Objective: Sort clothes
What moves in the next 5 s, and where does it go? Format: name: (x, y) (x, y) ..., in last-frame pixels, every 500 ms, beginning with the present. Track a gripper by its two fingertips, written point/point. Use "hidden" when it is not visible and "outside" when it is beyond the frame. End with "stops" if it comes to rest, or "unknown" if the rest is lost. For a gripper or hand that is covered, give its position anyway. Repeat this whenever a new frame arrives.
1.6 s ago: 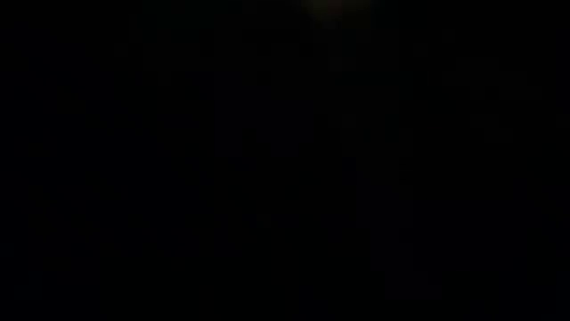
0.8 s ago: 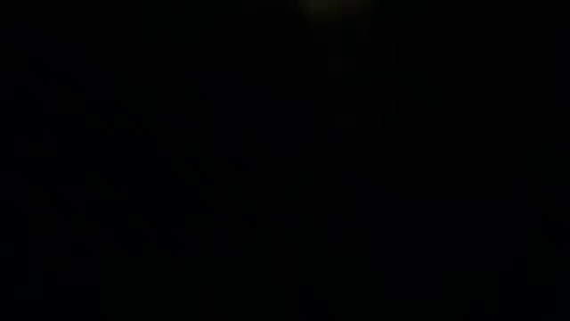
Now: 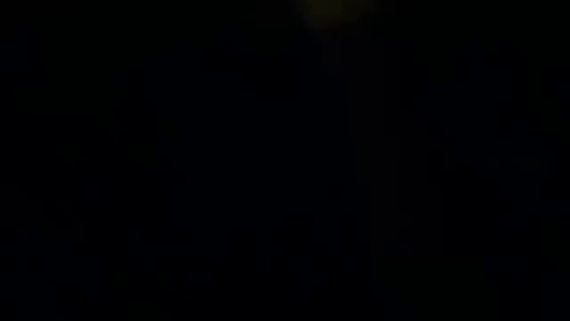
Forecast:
blue plaid shirt: hidden hidden (165, 22) (159, 26) (156, 36) (174, 55) (176, 55) (177, 54) (179, 54) stops
left gripper: outside outside outside outside outside (186, 19)/(200, 15) (189, 17)/(203, 12) (192, 14)/(206, 9) (195, 12)/(209, 6) (198, 10)/(211, 5) (200, 8)/(213, 3)

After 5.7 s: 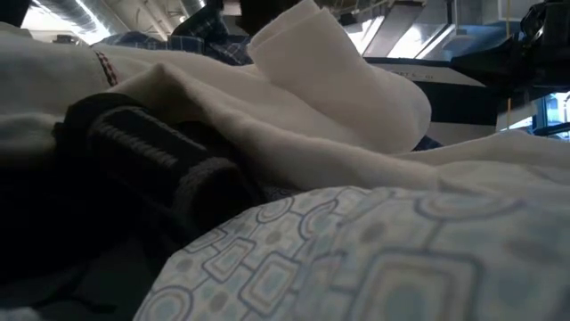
blue plaid shirt: (183, 54) (184, 52) (186, 50) (181, 49) (170, 49) (160, 49) stops
left gripper: (203, 9)/(216, 4) (212, 13)/(226, 9) (221, 16)/(236, 13) (215, 22)/(232, 19) (200, 30)/(217, 28) (184, 37)/(202, 37) (170, 33)/(190, 33) (169, 27)/(190, 26) (176, 23)/(196, 21) (129, 58)/(169, 58) (142, 76)/(174, 71)

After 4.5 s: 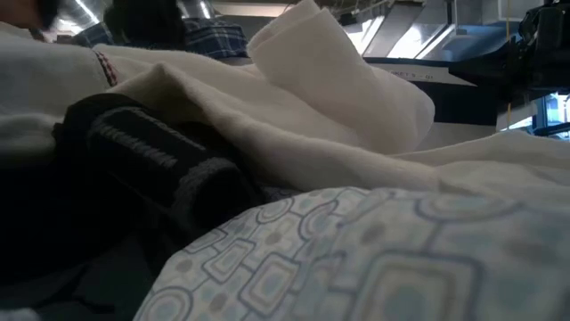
blue plaid shirt: (159, 49) (159, 49) (151, 43) (148, 47) (143, 54) (140, 58) stops
left gripper: (129, 58)/(169, 58) (142, 76)/(174, 71) (167, 55)/(183, 54) (169, 55)/(186, 54) (175, 62)/(192, 60) (173, 63)/(191, 60) (168, 53)/(190, 52) (151, 38)/(187, 42) (127, 32)/(175, 38) (118, 61)/(156, 59) (126, 64)/(156, 62)

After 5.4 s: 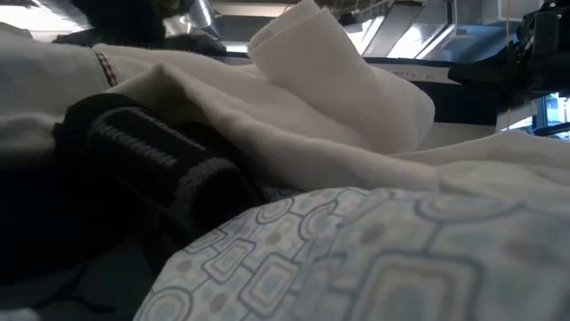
blue plaid shirt: (140, 58) (132, 53) (125, 54) (120, 54) (127, 66) (126, 68) hidden hidden (129, 70) (148, 63) (160, 65)
left gripper: (134, 67)/(156, 64) (169, 52)/(182, 50) (165, 51)/(180, 49) (153, 58)/(177, 55) (162, 65)/(185, 61) (161, 70)/(187, 67) (116, 59)/(142, 59) (106, 61)/(133, 61) (104, 66)/(126, 66) (144, 55)/(161, 54) (172, 61)/(189, 58)

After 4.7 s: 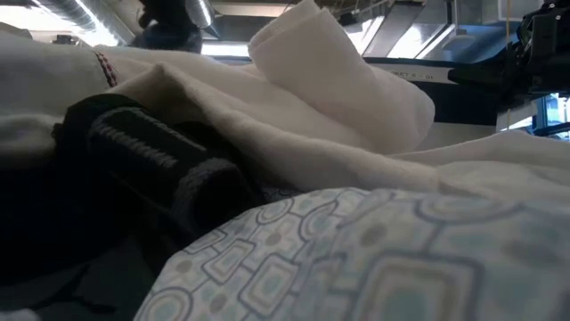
blue plaid shirt: (160, 59) (160, 70) hidden hidden hidden (181, 62) (169, 53) (154, 59) (168, 63) (174, 64) (174, 64)
left gripper: (169, 46)/(185, 45) (174, 71)/(191, 68) (200, 80)/(218, 76) (203, 80)/(221, 76) (199, 76)/(215, 72) (192, 54)/(208, 51) (174, 36)/(190, 34) (160, 39)/(182, 39) (137, 20)/(177, 26) (127, 27)/(175, 32) (112, 48)/(159, 47)
right gripper: (448, 71)/(449, 78) (448, 71)/(449, 78) (448, 71)/(449, 78) (448, 71)/(449, 78) (448, 71)/(449, 78) (448, 71)/(449, 78) (448, 71)/(449, 78) (448, 71)/(449, 77) (448, 71)/(449, 77) (453, 53)/(454, 60) (440, 38)/(454, 37)

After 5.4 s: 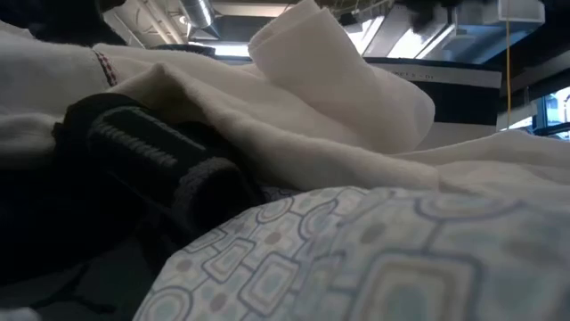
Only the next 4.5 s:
white cloth with red stripe: (285, 120) (285, 120) (285, 120) (283, 123) (277, 131) (284, 121) (303, 95) (333, 75) (371, 71) (361, 76)
geometric patterned gown: (374, 259) (374, 259) (374, 259) (371, 258) (355, 253) (343, 250) stops
left gripper: (94, 62)/(138, 58) (125, 54)/(175, 41) (71, 62)/(111, 58) (94, 64)/(130, 55) (99, 65)/(131, 56) (106, 73)/(130, 67) (122, 87)/(137, 80) (127, 85)/(142, 77) (129, 84)/(144, 77) (134, 83)/(149, 77)
right gripper: (417, 32)/(450, 21) outside outside (235, 79)/(314, 78) (259, 99)/(305, 103) (281, 85)/(298, 85) outside outside outside outside

